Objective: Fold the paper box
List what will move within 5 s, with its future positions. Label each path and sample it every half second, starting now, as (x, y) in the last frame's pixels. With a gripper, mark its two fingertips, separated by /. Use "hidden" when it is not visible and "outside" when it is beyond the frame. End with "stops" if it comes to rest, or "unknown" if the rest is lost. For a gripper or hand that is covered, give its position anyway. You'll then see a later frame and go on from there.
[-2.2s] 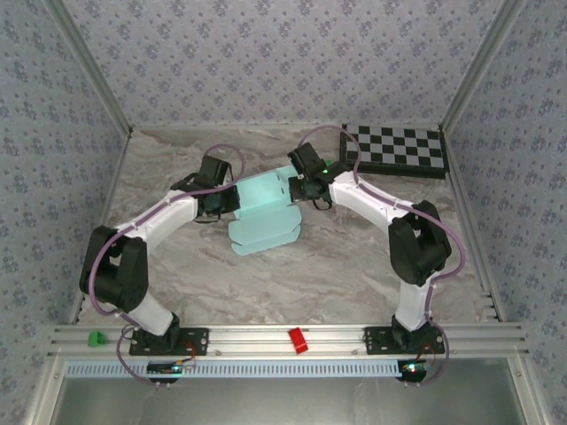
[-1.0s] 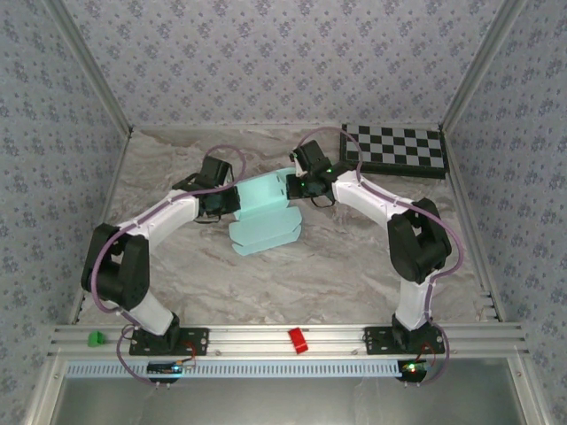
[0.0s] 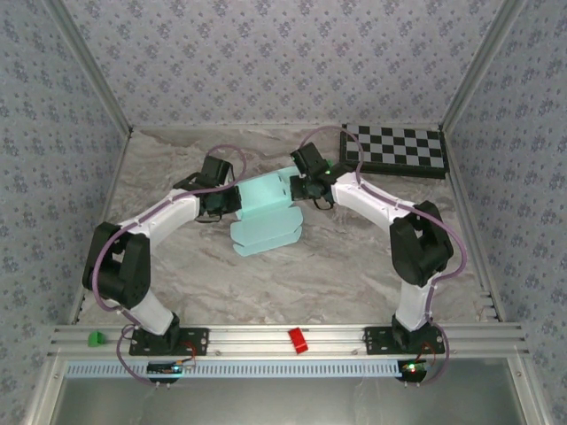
robot's right gripper: (302, 188)/(302, 188) (301, 191)/(301, 191) (287, 190)/(287, 190) (284, 192)/(284, 192) (298, 175)/(306, 174) (328, 176)/(337, 175) (316, 181)/(324, 178) (303, 186)/(310, 183) (294, 189)/(300, 185) (287, 192)/(293, 188) (282, 196)/(289, 190)

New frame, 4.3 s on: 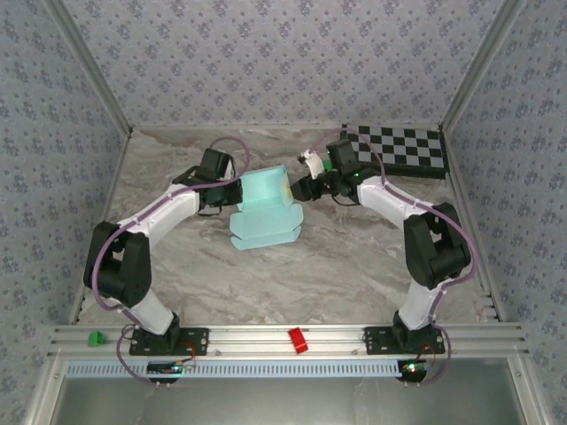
robot's right gripper: (290, 190)/(297, 186) (283, 195)/(290, 190) (280, 194)/(289, 188) (280, 193)/(290, 186) (284, 188)/(290, 184) (286, 185)/(291, 182) (288, 183)/(293, 180) (292, 179)/(294, 177) (292, 177)/(294, 177) (289, 182)/(291, 181) (283, 186)/(289, 184)

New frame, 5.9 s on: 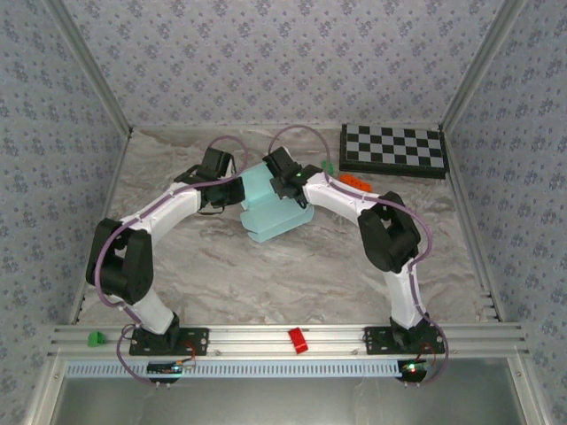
mint green paper box: (273, 200) (272, 201) (270, 203) (269, 204) (267, 206) (267, 206) (267, 206) (265, 199) (263, 191) (260, 188) (256, 189)
robot's left gripper: (238, 195)/(239, 195) (239, 195)/(240, 195) (237, 196)/(238, 196) (235, 199)/(236, 198) (236, 201)/(237, 200) (236, 201)/(237, 201) (236, 200)/(237, 200) (237, 201)/(238, 201) (233, 200)/(234, 199) (225, 202)/(226, 201) (226, 211)/(226, 210)
robot's right gripper: (291, 180)/(293, 179) (293, 180)/(295, 179) (290, 183)/(292, 183) (285, 187)/(289, 185) (280, 187)/(289, 184) (281, 181)/(292, 177) (281, 176)/(291, 172) (276, 185)/(290, 180) (306, 170)/(323, 170) (296, 199)/(310, 204) (282, 195)/(293, 199)

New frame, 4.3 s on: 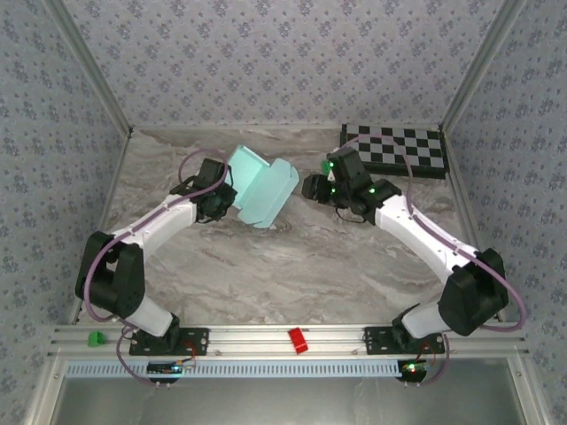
mint green paper box: (261, 187) (258, 189) (256, 190) (257, 190) (265, 191) (273, 198) (281, 205) (281, 206) (281, 207) (283, 204) (288, 203)
robot's left gripper: (226, 200)/(226, 199) (225, 209)/(225, 208) (226, 212)/(226, 211) (227, 213)/(227, 212) (228, 220)/(235, 203) (221, 210)/(237, 192) (209, 190)/(225, 184) (227, 204)/(234, 202) (238, 215)/(242, 213) (245, 223)/(250, 221) (253, 222)/(258, 220)
robot's right gripper: (307, 188)/(321, 192) (285, 194)/(297, 198) (279, 200)/(288, 203) (281, 200)/(281, 200) (291, 195)/(291, 195) (299, 190)/(300, 190) (307, 193)/(307, 192) (301, 185)/(301, 185) (294, 179)/(294, 179) (288, 181)/(290, 170) (300, 160)/(309, 146)

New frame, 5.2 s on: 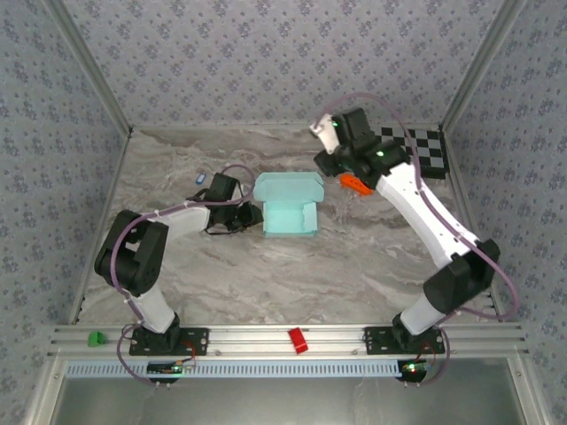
robot's left gripper: (257, 222)/(262, 220) (249, 219)/(258, 216) (231, 191)/(246, 194) (247, 189)/(256, 195) (254, 186)/(259, 192) (257, 187)/(260, 189) stops
robot's right gripper: (323, 159)/(337, 148) (349, 196)/(365, 196) (329, 211)/(343, 212) (320, 209)/(333, 211) (319, 211)/(332, 213) (318, 213)/(331, 215) (315, 216)/(327, 218) (316, 218)/(327, 220) stops

